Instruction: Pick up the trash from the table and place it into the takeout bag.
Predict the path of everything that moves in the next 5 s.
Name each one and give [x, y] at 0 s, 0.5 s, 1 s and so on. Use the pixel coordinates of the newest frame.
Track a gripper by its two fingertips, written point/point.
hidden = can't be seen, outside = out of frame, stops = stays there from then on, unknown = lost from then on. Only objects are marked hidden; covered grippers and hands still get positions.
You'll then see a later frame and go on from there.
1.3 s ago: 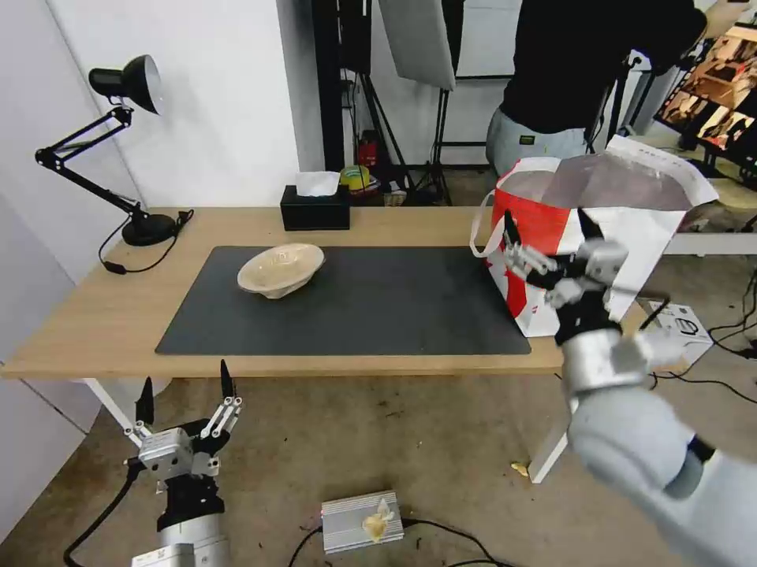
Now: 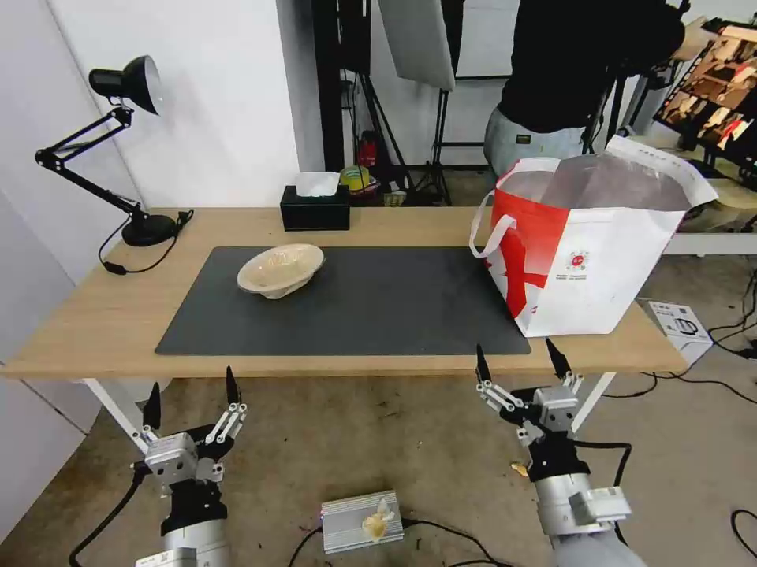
robot's left gripper: [155, 389]/[230, 371] [159, 390]/[233, 372] [156, 390]/[231, 371] [140, 375]/[212, 353] [163, 339]/[205, 307] [218, 322]/[234, 281] [224, 304]/[238, 263] [206, 311]/[226, 271] [217, 313]/[241, 275] [237, 299]/[260, 261] [244, 296]/[266, 259]
robot's right gripper: [547, 341]/[480, 348] [554, 365]/[486, 370] stops

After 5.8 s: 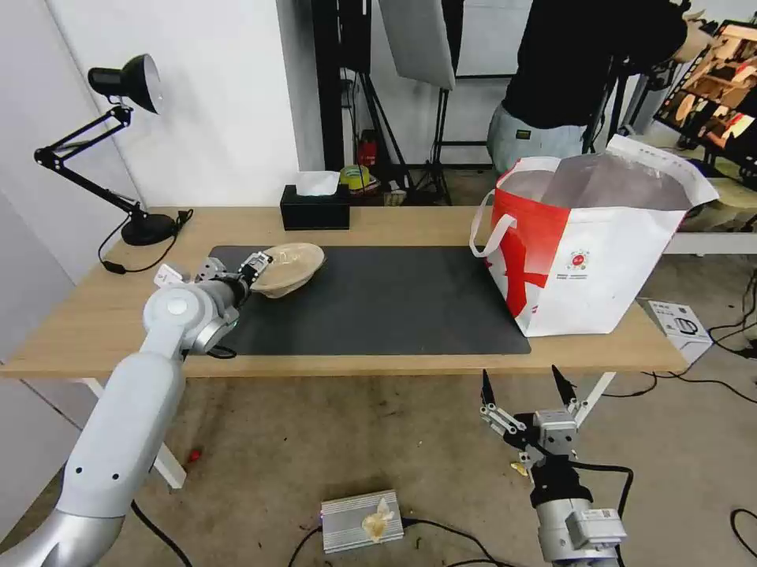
beige paper bowl: [280, 271] [281, 270] [285, 267] [288, 258] [288, 246] [308, 216] [358, 158] [411, 106] [474, 88] [517, 116] [542, 143]
robot's left gripper: [250, 291]/[272, 255] [256, 291]/[277, 255] [265, 283]/[279, 259] [266, 277]/[268, 272] [261, 271]/[261, 271] [262, 244]/[263, 244] [295, 177]/[295, 177] [377, 124]/[377, 124] [433, 98]/[433, 98] [476, 122]/[476, 122] [502, 140]/[502, 140]

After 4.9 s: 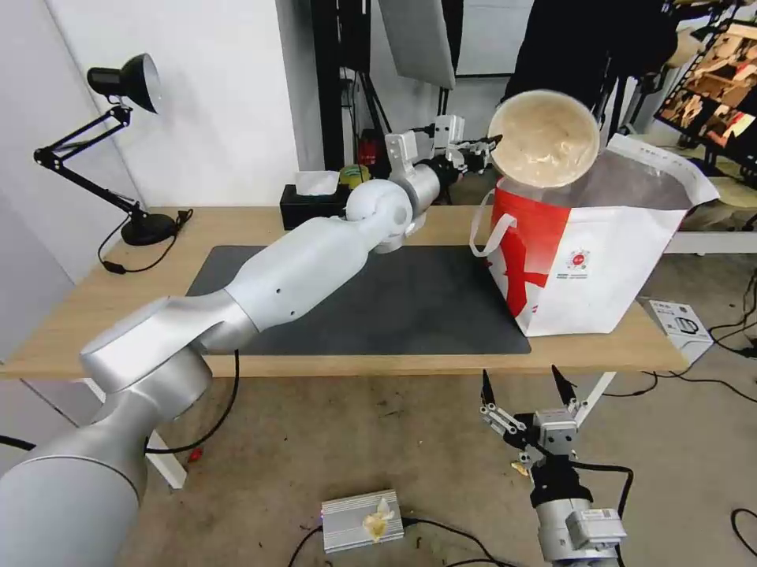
beige paper bowl: [544, 139] [532, 158] [525, 175] [533, 181] hidden hidden hidden hidden hidden hidden hidden
robot's left gripper: [502, 137]/[503, 137] [498, 149]/[498, 149] [498, 157]/[498, 157] [510, 159]/[514, 164] [496, 136]/[519, 164] [467, 72]/[514, 108] [320, 91]/[377, 115] [222, 143]/[288, 163] [214, 198]/[283, 213] [236, 257]/[303, 273] [247, 308]/[312, 329]

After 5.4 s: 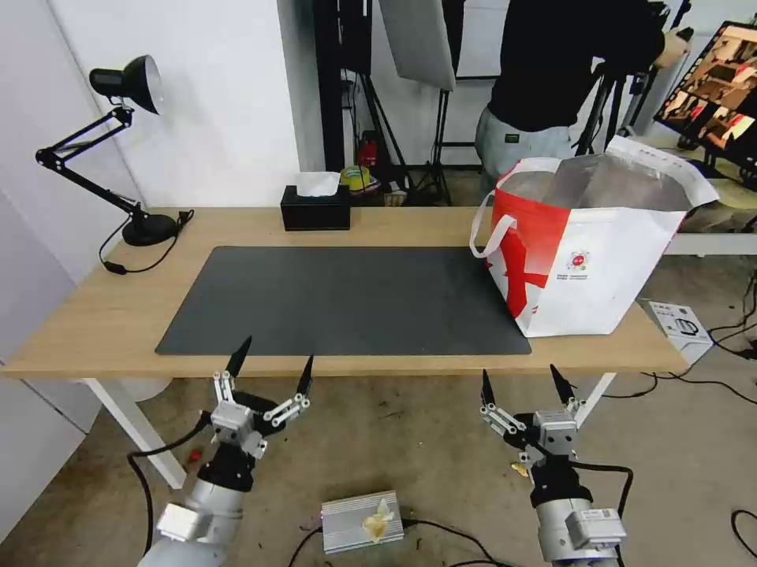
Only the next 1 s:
robot's left gripper: [248, 341]/[312, 359] [245, 370]/[308, 387] [240, 376]/[302, 388]

